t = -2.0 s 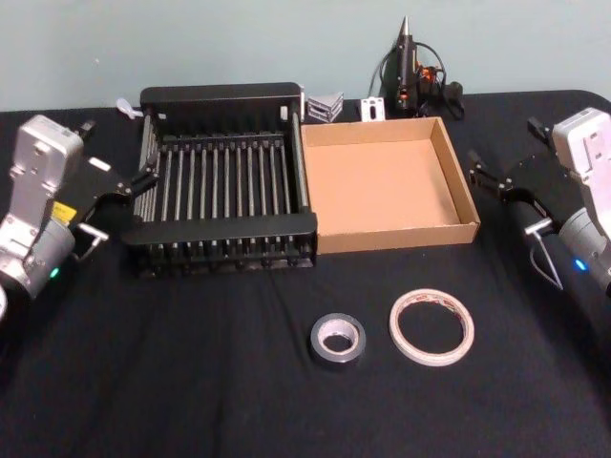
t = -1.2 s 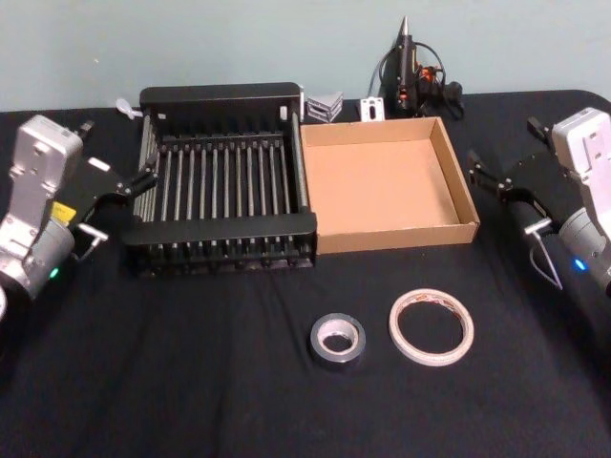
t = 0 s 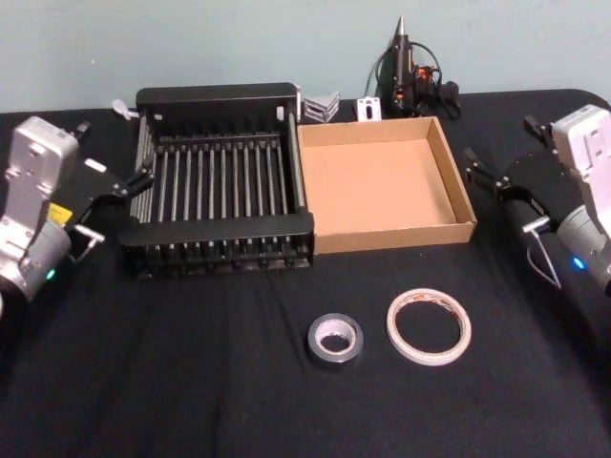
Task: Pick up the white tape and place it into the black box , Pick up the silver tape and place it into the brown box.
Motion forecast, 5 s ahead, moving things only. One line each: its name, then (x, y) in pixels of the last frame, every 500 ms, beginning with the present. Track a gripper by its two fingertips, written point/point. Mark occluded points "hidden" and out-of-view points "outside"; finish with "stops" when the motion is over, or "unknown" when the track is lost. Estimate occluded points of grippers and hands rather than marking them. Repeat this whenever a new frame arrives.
robot's right gripper: (473, 144)/(528, 116) (480, 152)/(537, 124) (475, 192)/(531, 163) (462, 265)/(513, 234) (451, 300)/(499, 269) (440, 316)/(486, 283) (435, 314)/(480, 280) (435, 313)/(480, 280) (435, 318)/(480, 285) (435, 318)/(479, 286) (444, 311)/(469, 291)

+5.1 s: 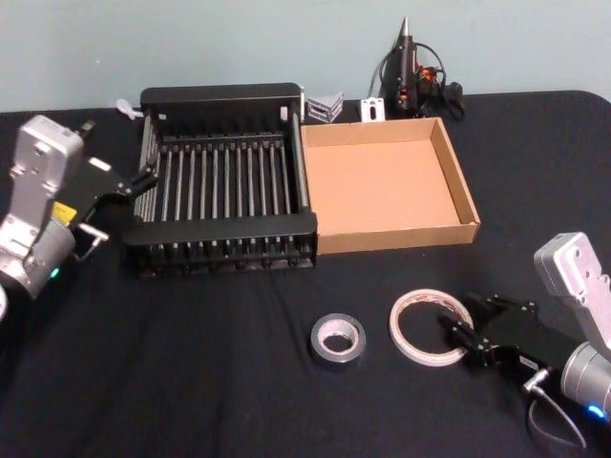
white tape roll: (430, 327) (434, 334) (434, 315) (430, 277) (414, 239) (354, 196) (295, 153) (247, 124) (248, 150) (248, 177) (248, 177)
robot's right gripper: (446, 309)/(468, 293) (457, 304)/(462, 300) (456, 303)/(460, 299) (452, 264)/(457, 260) (443, 197)/(448, 193) (396, 122)/(401, 119) (320, 84)/(325, 80) (265, 85)/(270, 82) (256, 101)/(261, 97) (250, 104)/(264, 93) (240, 112)/(273, 84)

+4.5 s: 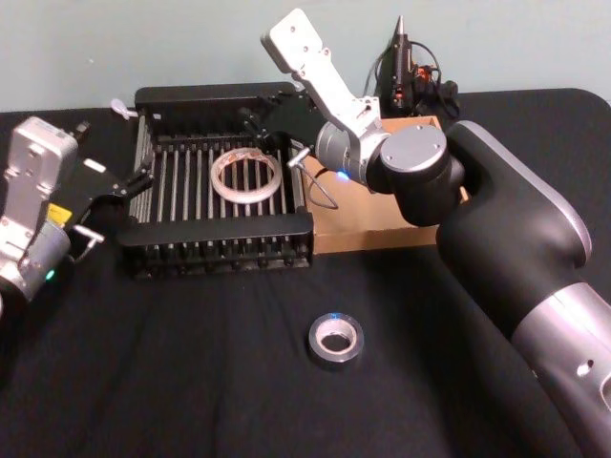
robot's right gripper: (250, 104)/(264, 93) (240, 112)/(273, 84) (235, 116)/(278, 81) (244, 115)/(288, 81) (283, 121)/(329, 88) (337, 176)/(382, 141) (354, 245)/(396, 205) (340, 294)/(378, 252) (330, 312)/(366, 267) (330, 322)/(365, 277) (328, 324)/(362, 279)

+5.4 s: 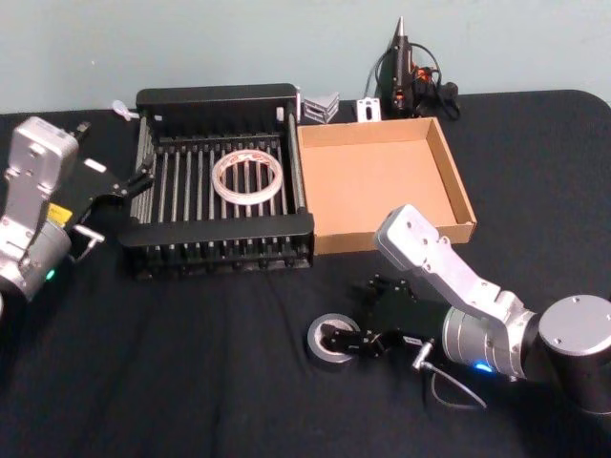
silver tape roll: (336, 341) (336, 339) (337, 336) (339, 333) (342, 325) (341, 311) (349, 273) (362, 232) (374, 199) (386, 167) (390, 164)
robot's right gripper: (330, 322)/(359, 283) (332, 319)/(357, 286) (334, 317)/(356, 288) (337, 314)/(355, 291) (345, 302)/(353, 292) (348, 285)/(354, 277) (353, 254)/(359, 246) (380, 176)/(388, 169) (394, 134)/(402, 129) (397, 136)/(405, 132) (400, 145)/(408, 141)

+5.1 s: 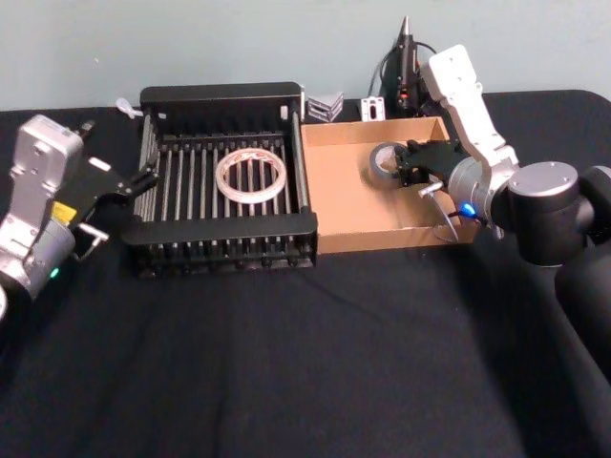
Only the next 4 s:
robot's right gripper: (400, 144)/(408, 141) (391, 146)/(414, 136) (380, 151)/(425, 131) (379, 152)/(426, 131) (373, 132)/(423, 107) (389, 151)/(443, 117) (397, 195)/(450, 164) stops

